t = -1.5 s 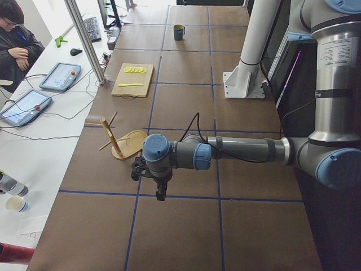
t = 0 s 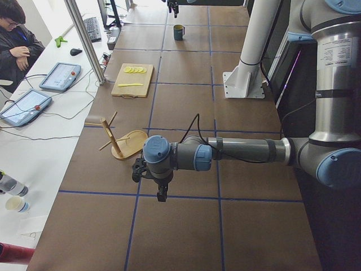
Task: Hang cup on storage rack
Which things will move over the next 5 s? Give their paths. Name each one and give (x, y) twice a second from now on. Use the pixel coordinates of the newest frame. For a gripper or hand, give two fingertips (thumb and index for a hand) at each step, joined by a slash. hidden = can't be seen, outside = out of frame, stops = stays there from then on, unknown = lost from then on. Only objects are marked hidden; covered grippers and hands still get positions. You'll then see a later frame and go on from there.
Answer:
dark teal mug with yellow interior: (179, 32) (179, 32) (179, 32) (178, 33) (178, 33) (176, 34) (178, 43) (180, 55) (182, 66) (183, 71) (184, 77)
robot's right gripper: (175, 20)/(170, 15) (174, 26)/(169, 22) (177, 30)/(172, 26) (175, 31)/(173, 29) (174, 30)/(174, 30) (174, 30)/(174, 29) (176, 35)/(176, 35) (177, 47)/(177, 47) (183, 60)/(183, 60) (186, 69)/(186, 69) (187, 71)/(187, 71)

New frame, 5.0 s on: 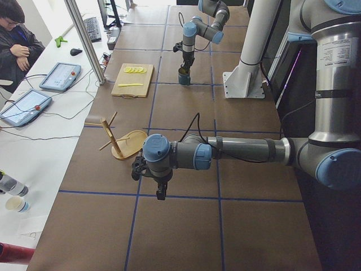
hand on the left: (26, 46)/(29, 50) (26, 47)/(30, 51) (26, 48)/(30, 51) (27, 45)/(31, 49) (27, 38)/(32, 43) (24, 31)/(30, 36) (18, 24)/(24, 28) (15, 22)/(22, 25) (14, 21)/(21, 23) (16, 20)/(25, 22) outside
hand on the right: (29, 64)/(25, 71) (28, 65)/(24, 71) (28, 65)/(23, 70) (28, 64)/(23, 70) (27, 64)/(23, 70) (25, 61)/(21, 67) (20, 57)/(17, 63) (19, 51)/(19, 57) (16, 40)/(18, 45) (13, 26)/(10, 30) (12, 20)/(8, 24)
robot's left gripper: (164, 196)/(167, 176) (164, 196)/(167, 175) (164, 196)/(167, 176) (162, 193)/(166, 173) (161, 191)/(165, 172) (155, 188)/(161, 168) (147, 180)/(155, 161) (150, 155)/(159, 140) (163, 113)/(171, 100) (169, 94)/(179, 85) (177, 88)/(187, 81)
robot's right gripper: (187, 71)/(187, 71) (184, 71)/(189, 67) (175, 56)/(180, 50) (169, 33)/(171, 27) (172, 14)/(170, 9) (183, 4)/outside (186, 3)/outside stops

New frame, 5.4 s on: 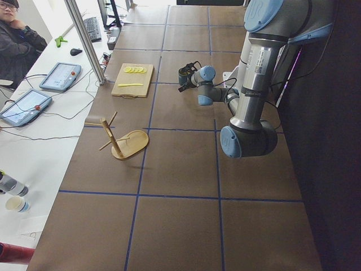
dark teal mug with yellow interior: (184, 77) (184, 77) (184, 77) (184, 77) (184, 76) (183, 74) (180, 68) (170, 68) (157, 69) (146, 74) (135, 79)
robot's left gripper: (181, 90)/(191, 83) (185, 88)/(195, 83) (185, 85)/(195, 79) (184, 82)/(192, 77) (184, 83)/(189, 80) (186, 81)/(188, 80) (185, 74)/(187, 72) (180, 72)/(180, 69) (164, 67)/(163, 64) (148, 59)/(146, 56) (140, 68)/(138, 65)

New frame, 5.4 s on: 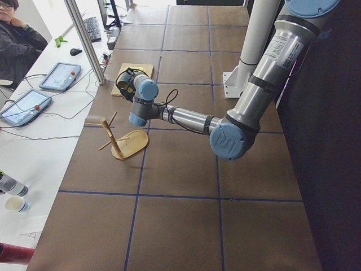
dark teal mug with yellow interior: (125, 82) (123, 93) (121, 104) (119, 112) (117, 116) (115, 120) stops
robot's left gripper: (136, 76)/(134, 73) (133, 87)/(130, 85) (128, 101)/(124, 99) (126, 108)/(122, 107) (123, 115)/(119, 114) (126, 117)/(114, 114) (128, 116)/(112, 111) (132, 106)/(116, 99) (142, 105)/(130, 92) (139, 116)/(136, 98) (130, 126)/(132, 108)

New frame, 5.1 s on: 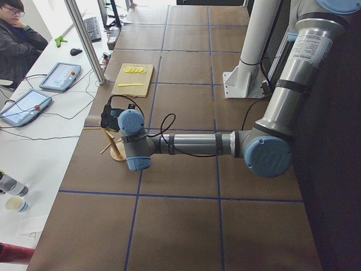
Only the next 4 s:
robot's left gripper: (127, 129)/(130, 111) (114, 147)/(123, 130) (111, 173)/(123, 157) (118, 191)/(128, 173) (139, 198)/(143, 178) (164, 194)/(167, 174) (166, 196)/(168, 176) stops

